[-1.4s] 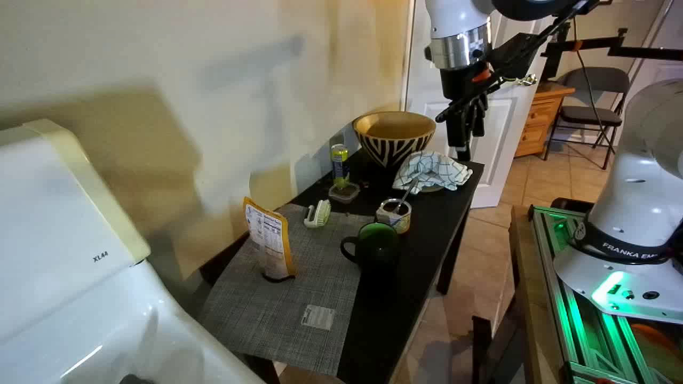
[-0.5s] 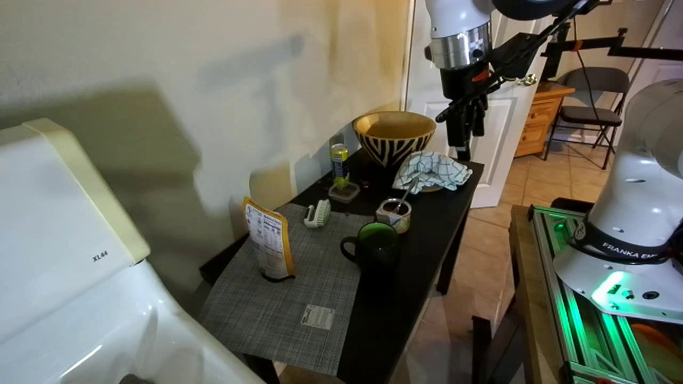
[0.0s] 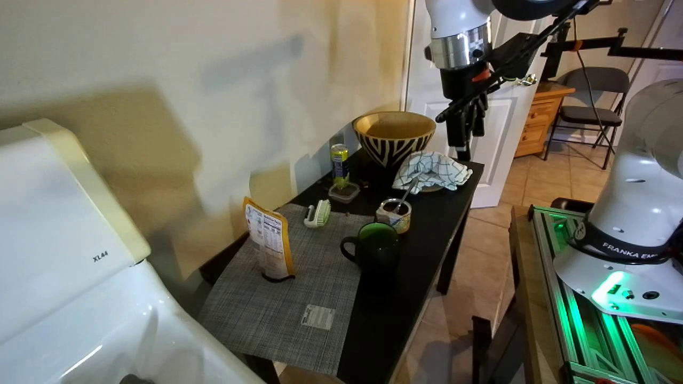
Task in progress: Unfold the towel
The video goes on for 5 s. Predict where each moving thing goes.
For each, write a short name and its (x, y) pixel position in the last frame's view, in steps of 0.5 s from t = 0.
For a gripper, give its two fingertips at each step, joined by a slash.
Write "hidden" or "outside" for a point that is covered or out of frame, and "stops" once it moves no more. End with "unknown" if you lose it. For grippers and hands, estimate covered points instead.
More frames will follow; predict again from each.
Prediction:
gripper: (477, 136)/(465, 159) (476, 135)/(463, 157) (463, 124)/(445, 136) (468, 126)/(447, 132) (478, 129)/(456, 133) (472, 130)/(450, 134) (456, 137)/(435, 142) (446, 145)/(425, 149) (437, 146)/(417, 150) (436, 159)/(415, 163) (429, 158)/(408, 161)

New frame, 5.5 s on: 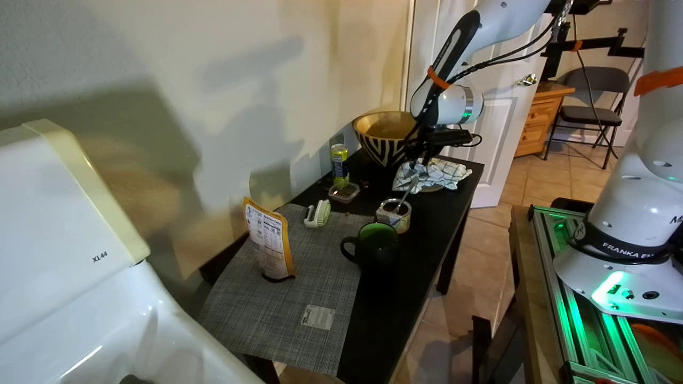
white checkered towel: (431, 175) (433, 175) (445, 168) (464, 148) (471, 134) (461, 150) (456, 169) stops
gripper: (423, 166)/(411, 168) (424, 170)/(423, 170) (450, 154)/(449, 154) (475, 116)/(474, 116) (484, 91)/(484, 91) (468, 114)/(468, 114) (467, 135)/(467, 135) (466, 142)/(466, 142) (462, 141)/(461, 141) (467, 138)/(467, 139) (468, 135)/(462, 138)

